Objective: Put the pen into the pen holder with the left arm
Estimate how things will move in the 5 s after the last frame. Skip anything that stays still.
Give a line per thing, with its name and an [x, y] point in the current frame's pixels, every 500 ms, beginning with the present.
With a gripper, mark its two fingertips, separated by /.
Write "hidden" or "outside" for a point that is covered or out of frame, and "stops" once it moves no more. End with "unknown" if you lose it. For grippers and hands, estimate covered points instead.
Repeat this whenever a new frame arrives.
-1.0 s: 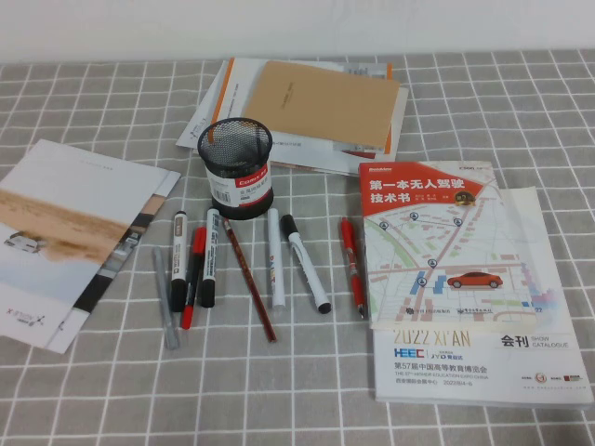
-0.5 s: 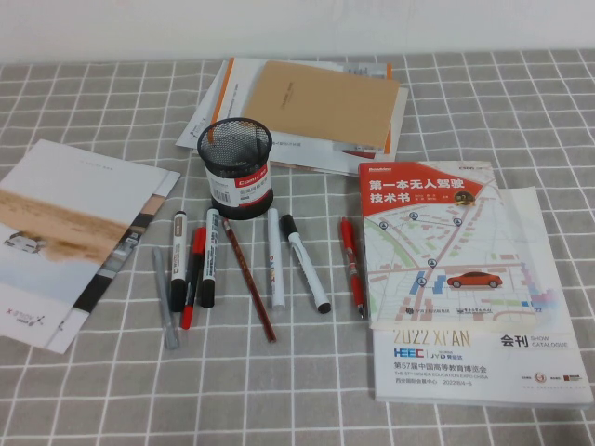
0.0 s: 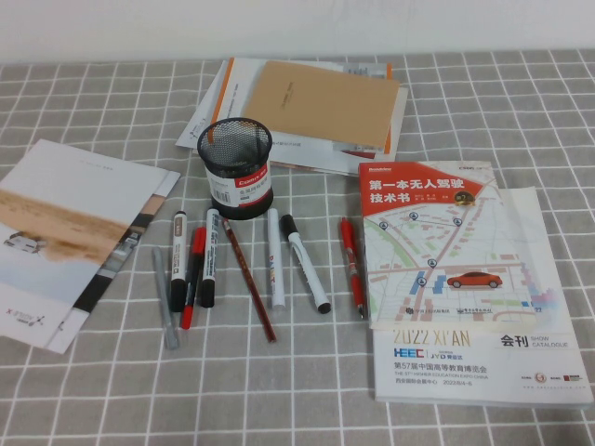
grey translucent pen: [165, 297] [165, 297] [165, 297] [165, 297] [165, 297] [165, 297] [165, 297] [166, 297] [163, 298] [153, 303] [139, 224]
robot's left gripper: outside outside outside outside [106, 311]/[107, 311] [183, 281]/[183, 281] [160, 270]/[181, 271] [165, 273]/[187, 273] [162, 285]/[184, 285] [167, 286]/[172, 286] [152, 226]/[156, 226]

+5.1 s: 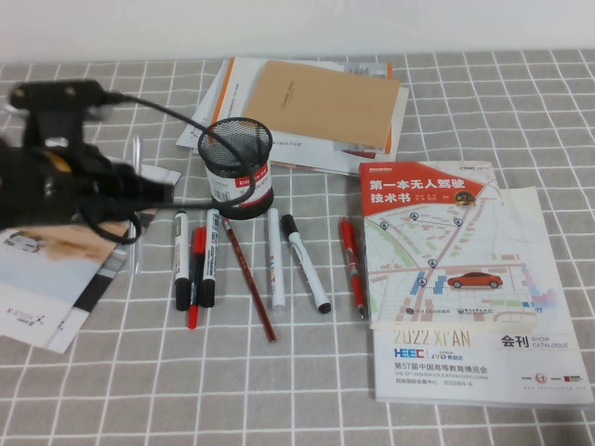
grey translucent pen: [136, 204] [166, 162] [196, 120] [217, 108] [225, 138] [239, 152] [246, 150] stops
robot's left gripper: [150, 200]/[155, 201] [183, 64]/[188, 65] [243, 77]/[247, 78] [238, 98]/[242, 99] [235, 113]/[246, 115] [209, 97]/[224, 99] [105, 100]/[105, 100] [60, 276]/[60, 276] outside outside outside

